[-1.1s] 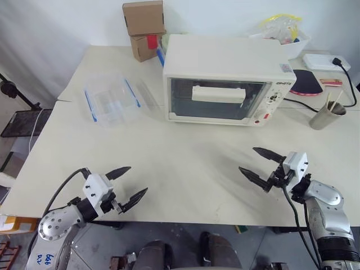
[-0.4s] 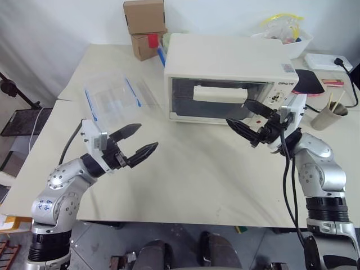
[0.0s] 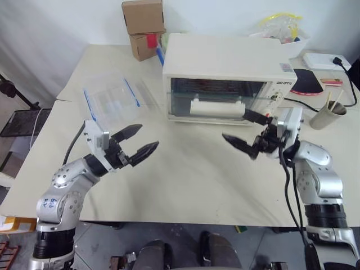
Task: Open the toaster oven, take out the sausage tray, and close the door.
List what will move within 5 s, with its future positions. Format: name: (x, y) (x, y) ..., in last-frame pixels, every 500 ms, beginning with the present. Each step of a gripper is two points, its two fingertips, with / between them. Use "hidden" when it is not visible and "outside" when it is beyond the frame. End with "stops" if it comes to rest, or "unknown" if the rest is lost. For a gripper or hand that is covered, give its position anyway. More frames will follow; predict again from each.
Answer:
glass oven door with white handle: (217, 107) (216, 119) (214, 137) (209, 145) (204, 143) (203, 143) (201, 142) (200, 140) (199, 138) (200, 138) (205, 139)
metal baking tray: (210, 87) (210, 87) (219, 89) (212, 88) (208, 87) (206, 86) (205, 88) (205, 93) (203, 104) (204, 121) (206, 130)
red sausage: hidden hidden hidden hidden hidden hidden hidden hidden (189, 93) (189, 108) (188, 119)
red sausage: hidden hidden hidden hidden hidden hidden hidden hidden (214, 94) (214, 110) (215, 115)
left gripper: (142, 125)/(159, 142) (166, 102)/(166, 104) (184, 118)/(184, 120) (182, 138)/(183, 140) (154, 129)/(169, 146) (153, 122)/(172, 138) (158, 112)/(178, 126) (166, 97)/(184, 111) (168, 87)/(185, 101) (165, 96)/(177, 106) (160, 124)/(161, 126)
right gripper: (238, 110)/(222, 134) (232, 131)/(219, 159) (251, 150)/(236, 174) (282, 134)/(256, 153) (226, 92)/(210, 116) (217, 90)/(212, 104) (213, 93)/(212, 101) (211, 101)/(210, 106) (206, 116)/(206, 119) (206, 133)/(206, 137) (209, 142)/(211, 146)

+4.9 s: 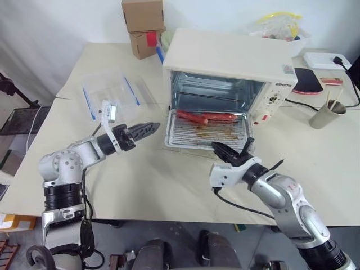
glass oven door with white handle: (205, 139) (205, 139) (205, 139) (205, 139) (205, 139) (202, 140) (204, 141) (204, 136) (217, 98) (223, 100) (224, 100)
metal baking tray: (208, 130) (196, 127) (188, 126) (186, 129) (186, 128) (157, 142) (109, 141) (102, 140) (121, 141) (175, 150) (211, 163)
red sausage: (192, 117) (172, 127) (166, 128) (165, 129) (165, 130) (139, 148) (99, 150) (95, 151) (111, 152) (156, 156) (195, 161)
red sausage: (218, 116) (200, 111) (192, 111) (191, 115) (192, 115) (162, 131) (118, 136) (110, 137) (128, 142) (174, 154) (213, 165)
left gripper: (159, 123)/(160, 125) (165, 126)/(166, 129) (168, 132)/(167, 135) (170, 137)/(169, 141) (168, 136)/(166, 140) (141, 153)/(139, 157) (104, 155)/(105, 159) (100, 155)/(101, 159) (113, 156)/(114, 160) (155, 160)/(154, 163) (192, 163)/(191, 165)
right gripper: (211, 142)/(213, 146) (201, 139)/(204, 143) (196, 138)/(197, 142) (195, 140)/(196, 144) (196, 136)/(195, 148) (253, 128)/(246, 141) (249, 157)/(249, 159) (232, 152)/(232, 155) (261, 119)/(256, 125) (273, 148)/(260, 178) (297, 182)/(281, 211)

